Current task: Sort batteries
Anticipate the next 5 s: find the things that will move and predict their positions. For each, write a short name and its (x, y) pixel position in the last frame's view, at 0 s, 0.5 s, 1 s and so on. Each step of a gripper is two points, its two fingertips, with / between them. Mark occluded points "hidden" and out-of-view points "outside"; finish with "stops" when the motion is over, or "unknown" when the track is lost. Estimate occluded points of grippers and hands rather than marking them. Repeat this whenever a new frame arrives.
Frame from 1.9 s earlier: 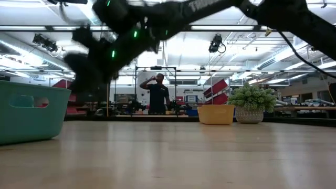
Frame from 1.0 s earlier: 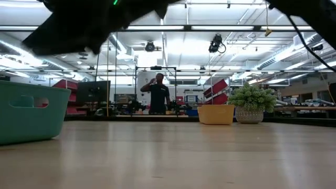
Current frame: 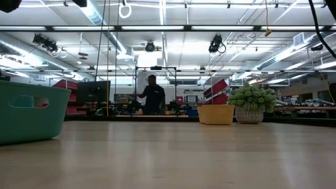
robot's left gripper: outside outside outside outside (94, 3)/(92, 1) (91, 20)/(88, 17) (81, 11)/(76, 8) outside (86, 49)/(84, 48) (90, 28)/(88, 26) (89, 24)/(87, 21)
robot's right gripper: outside outside outside outside outside (273, 16)/(267, 21) (269, 25)/(264, 29) stops

